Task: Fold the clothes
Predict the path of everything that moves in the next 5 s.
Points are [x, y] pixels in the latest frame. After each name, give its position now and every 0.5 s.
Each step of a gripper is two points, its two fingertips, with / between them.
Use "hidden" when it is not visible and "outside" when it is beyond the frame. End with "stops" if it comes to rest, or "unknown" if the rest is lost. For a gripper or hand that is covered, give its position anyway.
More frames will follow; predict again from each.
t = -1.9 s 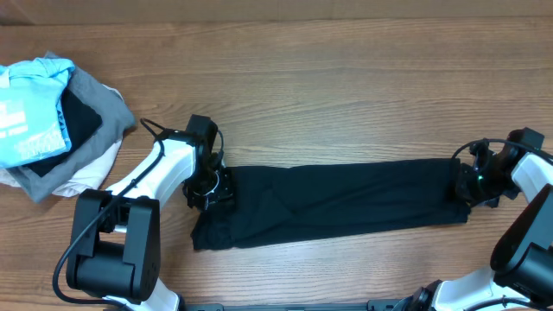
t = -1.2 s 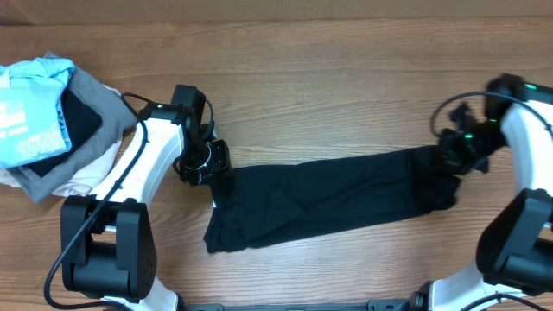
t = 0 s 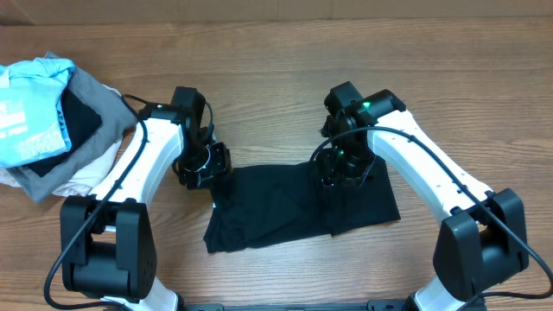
black garment: [301, 202] [301, 202] [301, 202] [260, 187] [236, 175] [266, 182] [274, 186] [274, 183] [274, 182] [276, 183] [279, 184]
robot's left gripper: [214, 186]/[234, 179] [211, 195]/[241, 186] [216, 209]/[242, 203] [207, 198]/[208, 198] [191, 149]/[191, 149] [275, 170]/[276, 170] [291, 167]/[316, 166] [258, 124]/[282, 118] [242, 113]/[262, 110] [236, 152]/[253, 150] [214, 194]/[226, 194]
robot's right gripper: [322, 186]/[344, 184] [345, 178]/[370, 177] [351, 177]/[378, 176] [362, 175]/[390, 176] [382, 173]/[410, 175] [382, 173]/[410, 175] [382, 173]/[411, 175] [360, 175]/[385, 177] [296, 193]/[315, 192] [303, 217]/[325, 213] [328, 174]/[354, 171]

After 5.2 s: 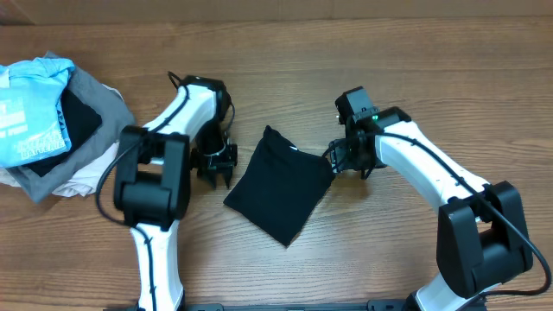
black garment: [280, 185] [281, 188] [282, 192] [278, 192] [142, 88] [41, 88] [43, 94] [42, 99] [39, 102] stops
robot's left gripper: [216, 188]/[228, 187] [237, 136]/[268, 136] [272, 157]/[285, 156] [281, 164]/[281, 164] [149, 67]/[150, 67] [19, 59]/[19, 58] [8, 67]/[11, 66] outside/[7, 77] outside [104, 45]/[148, 33] [188, 111]/[233, 114]
robot's right gripper: [338, 165]/[365, 162] [361, 151]/[406, 152] [366, 158]/[410, 161] [366, 160]/[411, 162] [366, 161]/[411, 163] [366, 161]/[411, 163] [366, 161]/[411, 163] [366, 161]/[411, 163] [366, 158]/[410, 160] [343, 123]/[384, 127] [356, 125]/[398, 132]

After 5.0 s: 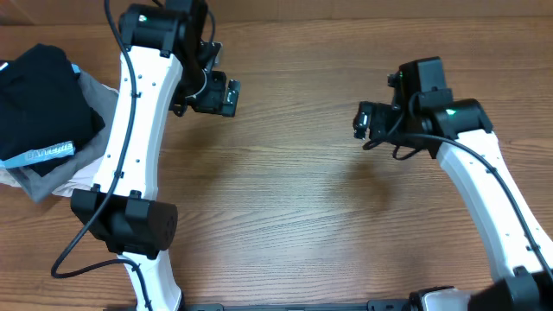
robot's left gripper: [188, 111]/[233, 114] [153, 109]/[208, 112] [124, 158]/[183, 159] [127, 167]/[184, 168] [128, 166]/[185, 168] [131, 165]/[187, 166] [136, 163]/[190, 165] [141, 161]/[194, 164] [119, 166]/[176, 162] [137, 184]/[184, 178] [134, 185]/[179, 177]
robot's right gripper: [356, 125]/[398, 132] [392, 139]/[439, 145] [397, 171]/[444, 179] [402, 173]/[450, 180] [415, 175]/[463, 177] [400, 171]/[448, 168] [390, 178]/[436, 172] stops

